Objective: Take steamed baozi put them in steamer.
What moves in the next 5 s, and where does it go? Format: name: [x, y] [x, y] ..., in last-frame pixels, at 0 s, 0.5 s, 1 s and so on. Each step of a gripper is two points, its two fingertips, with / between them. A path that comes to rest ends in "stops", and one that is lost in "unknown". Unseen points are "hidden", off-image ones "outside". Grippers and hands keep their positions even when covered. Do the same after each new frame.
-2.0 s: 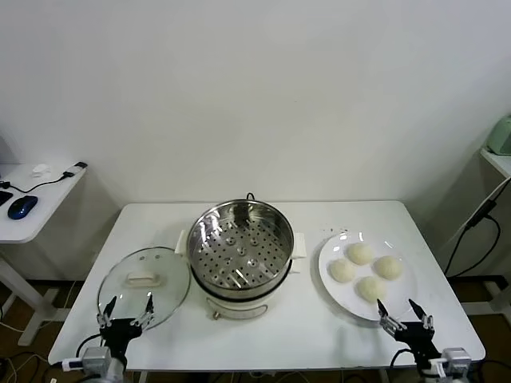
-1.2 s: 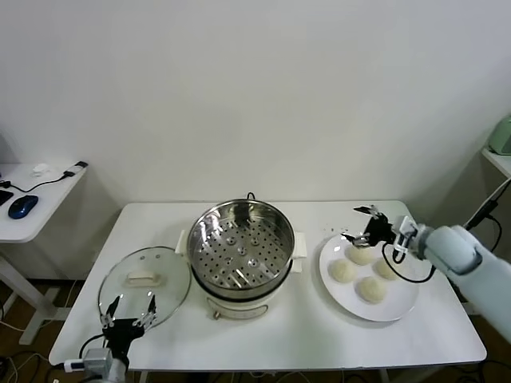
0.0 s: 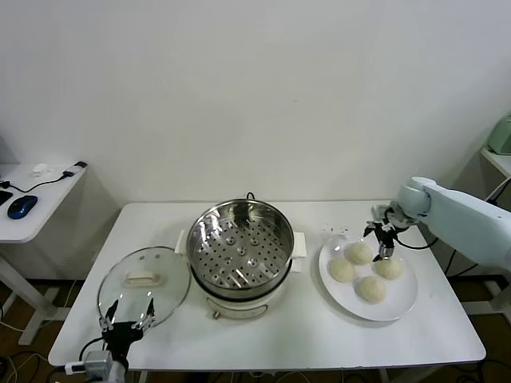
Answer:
white baozi: [359, 253] [359, 253] [355, 243] [345, 217] [282, 209] [249, 220] [244, 224] [242, 227] stops
robot's right gripper: [364, 237]/[371, 262] [360, 239]/[365, 262] [359, 244]/[363, 263] [341, 205]/[349, 223] [261, 199]/[281, 212] [237, 218]/[258, 224] [232, 224]/[252, 229] [234, 210]/[263, 219] [321, 193]/[342, 216] [348, 241]/[358, 269] [344, 257]/[349, 283]

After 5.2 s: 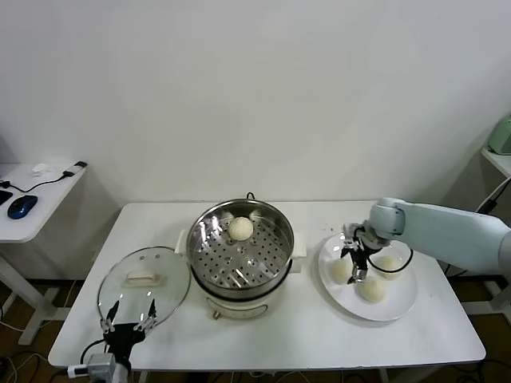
white baozi: [343, 271] [342, 269] [337, 229] [284, 236] [230, 244] [218, 246] [216, 247] stops
robot's left gripper: [117, 303]/[152, 300] [116, 303]/[151, 300] [118, 300]/[153, 298] [120, 296]/[156, 294] [120, 295]/[155, 293] [121, 295]/[156, 293] [122, 293]/[157, 292] [123, 294]/[158, 293] [124, 298]/[160, 297] stops
robot's right gripper: [345, 259]/[350, 284] [343, 260]/[346, 279] [332, 211]/[336, 232] [250, 205]/[252, 229] [227, 234]/[227, 257] [220, 237]/[220, 263] [241, 217]/[245, 246] [346, 221]/[355, 251] [379, 264]/[388, 294] [373, 271]/[379, 300] [370, 277]/[375, 301]

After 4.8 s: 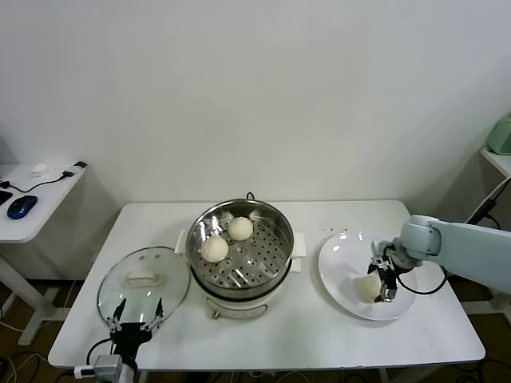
white baozi: [371, 289] [367, 270] [335, 224] [262, 228] [240, 264] [238, 274] stops
robot's right gripper: [371, 275]/[377, 303] [369, 271]/[374, 294] [324, 199]/[336, 221] [244, 231]/[271, 242] [227, 268]/[254, 270] [221, 276]/[253, 278] [250, 230]/[283, 237] [355, 199]/[378, 222] [391, 237]/[404, 263] [392, 253]/[401, 279] [387, 255]/[395, 279]

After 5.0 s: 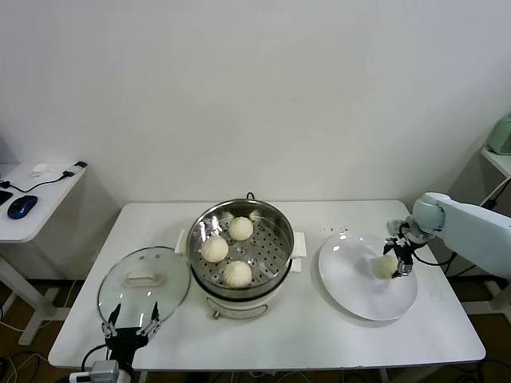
white baozi: [388, 266] [387, 255] [337, 214] [276, 224] [269, 242] [266, 249] stops
robot's left gripper: [119, 306]/[155, 303] [122, 304]/[158, 302] [125, 300]/[161, 298] [123, 297]/[159, 295] [122, 296]/[158, 295] [121, 296]/[157, 295] [120, 295]/[156, 293] [116, 292]/[152, 289] [112, 287]/[149, 286] [97, 281]/[136, 285] [101, 287]/[125, 299]
robot's right gripper: [387, 255]/[395, 279] [384, 244]/[392, 265] [328, 196]/[337, 220] [271, 217]/[278, 242] [267, 237]/[272, 261] [263, 233]/[269, 261] [259, 174]/[256, 203] [321, 140]/[300, 160] [380, 186]/[353, 196] [390, 267]/[361, 273] [385, 289]/[355, 293]

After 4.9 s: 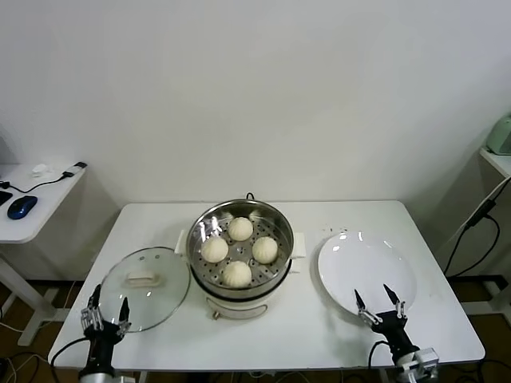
glass lid with white handle: [144, 288] [144, 288] [144, 288] [143, 288] [140, 289] [138, 290] [115, 276] [124, 238] [185, 236] [228, 235] [243, 240]
robot's left gripper: [97, 286]/[126, 298] [119, 281]/[133, 296] [131, 271]/[139, 286] [133, 262]/[139, 277] [136, 268]/[139, 275] [135, 274]/[136, 275] [110, 260]/[111, 261] [109, 218]/[110, 220] [170, 214]/[172, 216] [217, 211]/[218, 213] [238, 216]/[238, 218]
robot's right gripper: [386, 287]/[357, 291] [384, 295]/[354, 298] [387, 299]/[356, 302] [386, 301]/[356, 304] [381, 300]/[351, 304] [379, 298]/[349, 303] [380, 295]/[349, 300] [382, 291]/[351, 295] [382, 288]/[350, 293] [385, 290]/[353, 295] [386, 293]/[354, 297]

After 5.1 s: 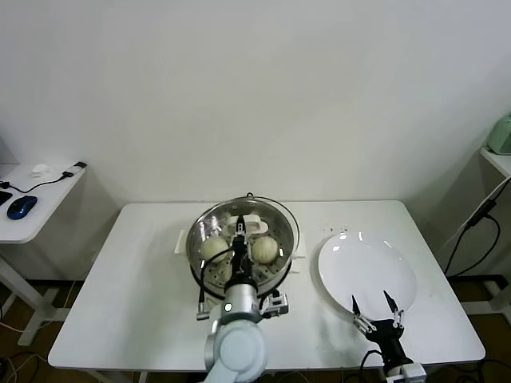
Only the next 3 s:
robot's left gripper: [239, 217]/[240, 219] [238, 219]/[238, 221] [237, 222]/[237, 225] [236, 218]/[239, 233] [206, 211]/[225, 232] [128, 229]/[167, 239] [120, 272]/[156, 274]
robot's right gripper: [387, 294]/[355, 297] [390, 295]/[358, 297] [390, 294]/[358, 297] [389, 294]/[357, 298] [385, 293]/[353, 297] [394, 287]/[361, 288] [393, 287]/[360, 287]

